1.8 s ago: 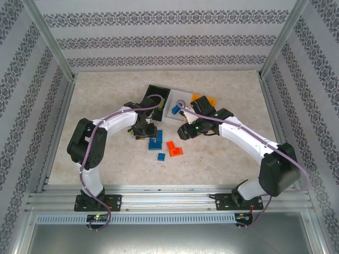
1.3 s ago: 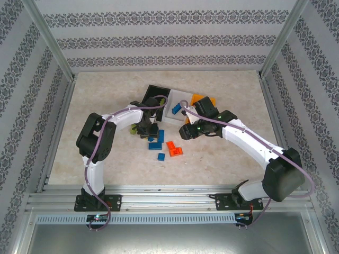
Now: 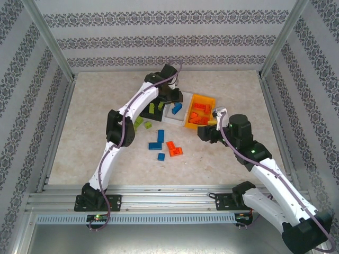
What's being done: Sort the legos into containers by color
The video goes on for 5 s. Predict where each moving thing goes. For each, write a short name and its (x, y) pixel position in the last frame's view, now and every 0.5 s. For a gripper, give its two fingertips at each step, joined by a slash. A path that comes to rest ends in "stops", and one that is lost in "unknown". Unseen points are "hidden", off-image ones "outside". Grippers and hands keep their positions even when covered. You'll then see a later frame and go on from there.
long blue lego brick: (160, 136) (160, 136) (160, 136) (160, 136) (161, 136) (161, 134) (161, 132) (168, 119) (175, 106) stops
robot's left gripper: (175, 102)/(180, 101) (174, 106)/(181, 105) (172, 105)/(181, 103) (148, 111)/(159, 110) (121, 123)/(133, 120) (115, 128)/(126, 125) (115, 129)/(126, 127) (117, 131)/(128, 127) (125, 136)/(137, 133) (128, 127)/(138, 127) (128, 129)/(136, 130)
robot's right gripper: (198, 127)/(208, 123) (200, 129)/(211, 126) (195, 132)/(206, 129) (165, 133)/(181, 131) (152, 138)/(169, 135) (156, 136)/(165, 135) (159, 134)/(164, 133) (172, 99)/(178, 100) (172, 103)/(181, 104) (175, 90)/(186, 91) (195, 92)/(213, 96)

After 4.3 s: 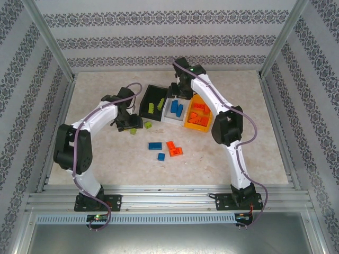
small green lego brick: (133, 131) (133, 131) (132, 131) (136, 123) (145, 105) (156, 99) (159, 97) stops
orange lego brick: (171, 146) (171, 146) (171, 146) (171, 146) (171, 146) (171, 146) (171, 146) (171, 146) (171, 146) (172, 145) (176, 132)
robot's left gripper: (128, 130)/(139, 128) (127, 128)/(136, 129) (129, 131)/(134, 131) (130, 129)/(133, 129) (141, 98)/(143, 97) (148, 94)/(154, 92) (146, 95)/(154, 93) (138, 115)/(147, 113) (135, 119)/(144, 118) (132, 122)/(142, 120) (133, 122)/(142, 120)
robot's right gripper: (172, 97)/(182, 98) (188, 88)/(200, 89) (199, 95)/(216, 102) (195, 102)/(211, 109) (191, 103)/(203, 113) (191, 109)/(204, 118) (188, 113)/(200, 121) (171, 146)/(186, 144) (168, 149)/(179, 146) (168, 147)/(174, 145) (172, 131)/(177, 130)

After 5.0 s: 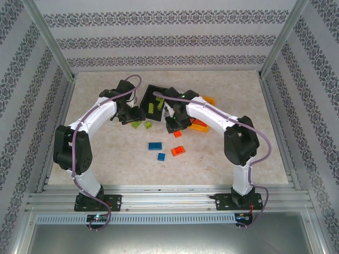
long blue lego brick: (155, 146) (155, 146) (155, 146) (155, 146) (155, 146) (156, 144) (161, 136) (166, 127) (171, 117) (173, 116) hidden
orange lego brick: (176, 132) (200, 111) (197, 116) hidden hidden hidden hidden hidden (197, 116) hidden hidden
robot's left gripper: (133, 122)/(142, 120) (139, 126)/(149, 127) (141, 137)/(156, 145) (151, 139)/(155, 156) (154, 139)/(155, 153) (156, 143)/(156, 148) (156, 139)/(157, 143) (171, 102)/(173, 106) (171, 98)/(178, 105) (162, 93)/(175, 105) (138, 118)/(156, 125)
robot's right gripper: (172, 132)/(177, 130) (194, 111)/(199, 112) (192, 109)/(202, 110) (188, 124)/(199, 125) (189, 122)/(199, 124) (189, 122)/(200, 124) (191, 121)/(202, 123) (196, 120)/(206, 123) (199, 125)/(209, 128) (196, 127)/(206, 130) (174, 148)/(189, 144)

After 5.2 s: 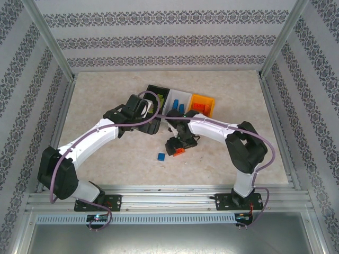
wide orange lego brick: (178, 151) (179, 151) (181, 149) (190, 130) (200, 108) (199, 111) stops
robot's left gripper: (137, 119)/(155, 125) (135, 120)/(153, 127) (132, 121)/(150, 128) (140, 117)/(155, 128) (137, 117)/(153, 127) (135, 126)/(152, 133) (145, 151)/(161, 152) (154, 157)/(167, 159) (159, 157)/(163, 158) (160, 145)/(165, 146) (170, 110)/(176, 110)
robot's right gripper: (172, 153)/(187, 148) (172, 155)/(185, 149) (175, 152)/(184, 148) (189, 121)/(200, 119) (195, 106)/(207, 107) (194, 97)/(209, 99) (195, 103)/(210, 105) (195, 111)/(209, 115) (194, 112)/(207, 115) (194, 116)/(208, 119) (195, 130)/(209, 134)

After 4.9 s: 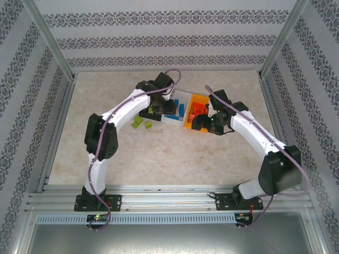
small green lego brick: (148, 125) (148, 125) (148, 125) (148, 125) (148, 125) (149, 125) (151, 127) (149, 128) (150, 120) (152, 101) hidden
robot's left gripper: (168, 113)/(172, 113) (170, 106)/(180, 107) (154, 109)/(165, 109) (140, 125)/(150, 127) (144, 121)/(153, 124) (146, 121)/(155, 124) (146, 124)/(154, 127) (147, 129)/(154, 131) (148, 128)/(153, 129) (147, 96)/(153, 97) (144, 97)/(160, 98)
robot's right gripper: (194, 128)/(208, 131) (194, 133)/(209, 137) (183, 133)/(197, 136) (174, 132)/(188, 133) (173, 132)/(188, 133) (172, 130)/(187, 132) (173, 131)/(188, 131) (175, 134)/(190, 135) (175, 135)/(190, 135) (175, 134)/(190, 135) (174, 131)/(191, 133)

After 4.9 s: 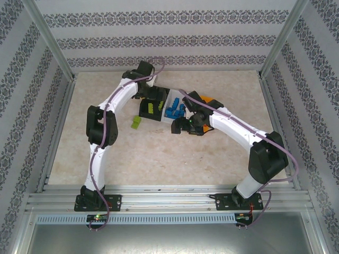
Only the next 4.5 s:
small green lego brick: (137, 119) (137, 119) (137, 119) (137, 119) (137, 119) (138, 119) (139, 120) (141, 125) (146, 128) (156, 132)
robot's left gripper: (145, 97)/(161, 98) (137, 87)/(155, 89) (121, 98)/(140, 97) (109, 125)/(126, 119) (124, 116)/(139, 114) (133, 119)/(144, 119) (136, 121)/(143, 121) (138, 122)/(143, 121) (143, 124)/(149, 122) (151, 104)/(156, 100)
robot's right gripper: (175, 132)/(190, 134) (190, 112)/(209, 116) (189, 114)/(205, 121) (161, 112)/(178, 116) (163, 114)/(181, 120) (165, 113)/(183, 120) (169, 119)/(187, 126) (164, 123)/(182, 129) (170, 116)/(187, 123) (172, 116)/(188, 123)

